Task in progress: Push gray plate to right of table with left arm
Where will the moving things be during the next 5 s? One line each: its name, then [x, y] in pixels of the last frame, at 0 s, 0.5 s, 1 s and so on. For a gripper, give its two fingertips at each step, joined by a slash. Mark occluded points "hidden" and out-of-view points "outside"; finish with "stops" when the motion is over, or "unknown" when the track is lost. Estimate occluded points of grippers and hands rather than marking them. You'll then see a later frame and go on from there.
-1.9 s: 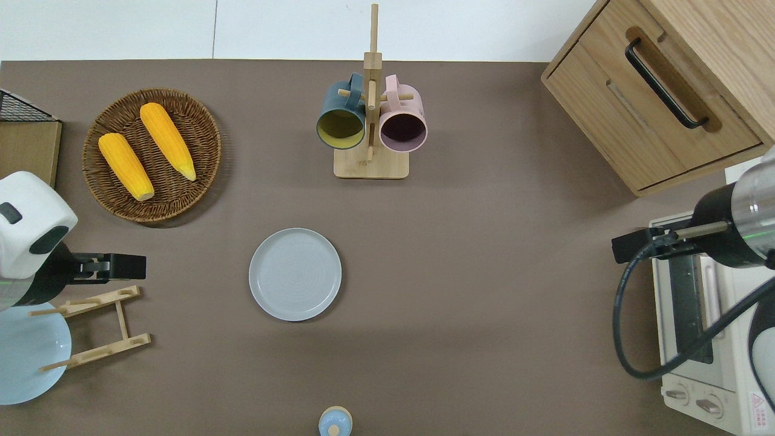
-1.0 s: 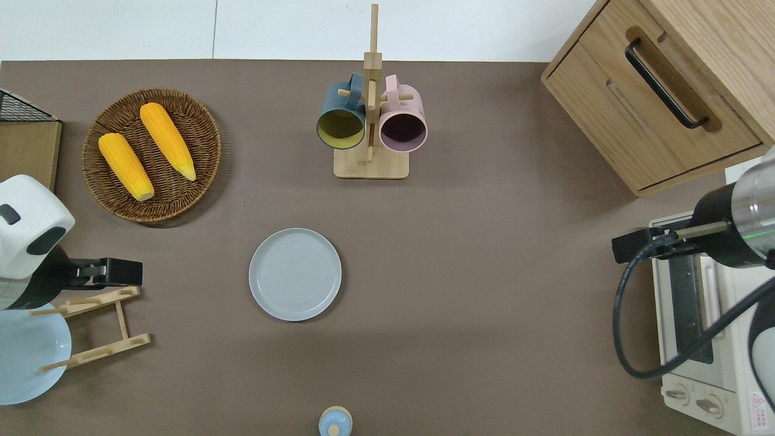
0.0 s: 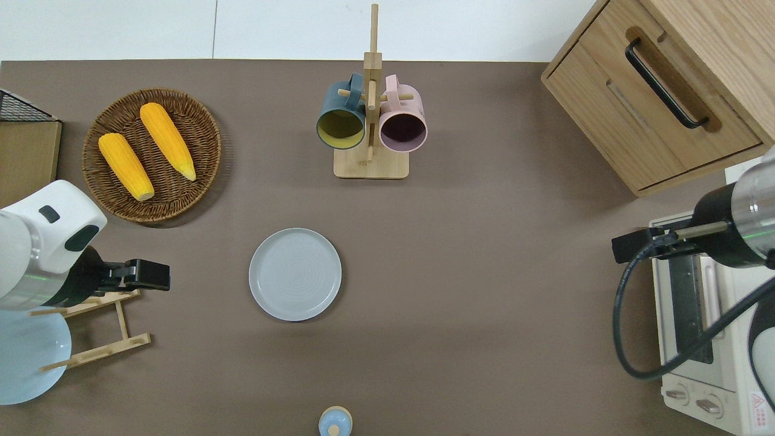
gray plate: [295, 274] [295, 274] [295, 274] [295, 274] [295, 274] [299, 273] [306, 271] [313, 270] [325, 271] [355, 280] [390, 291]
robot's left gripper: [166, 284]/[106, 290] [207, 270]/[153, 280] [257, 273]/[209, 283] [276, 273]/[232, 282] [284, 272]/[242, 281] [283, 273]/[249, 279] [269, 275]/[266, 276] [269, 275]/[267, 276] [284, 280]/[283, 280] [313, 291]/[312, 291] [349, 309]/[348, 309]

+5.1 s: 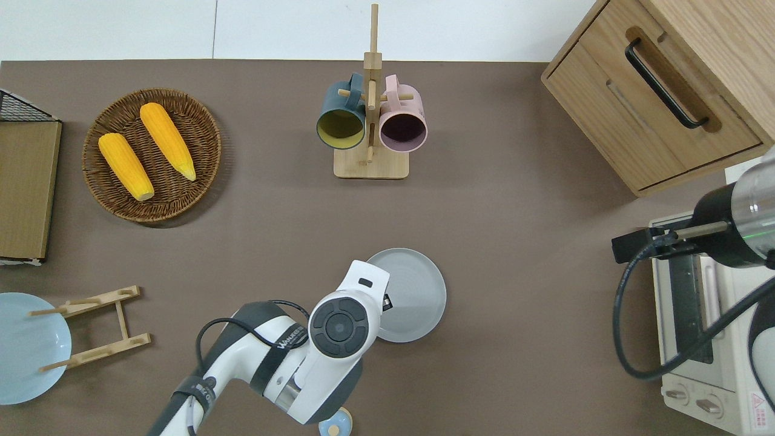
gray plate: [401, 294] [436, 292] [447, 291] stops
robot's left gripper: [361, 312]/[360, 313] [401, 314]/[399, 315] [412, 314]/[411, 315] [422, 311]/[404, 323] [431, 298]/[395, 322] [406, 267]/[366, 292] [359, 234]/[309, 254] [290, 222]/[233, 235] [198, 231]/[131, 243] [151, 237]/[79, 249] [137, 233]/[67, 238]

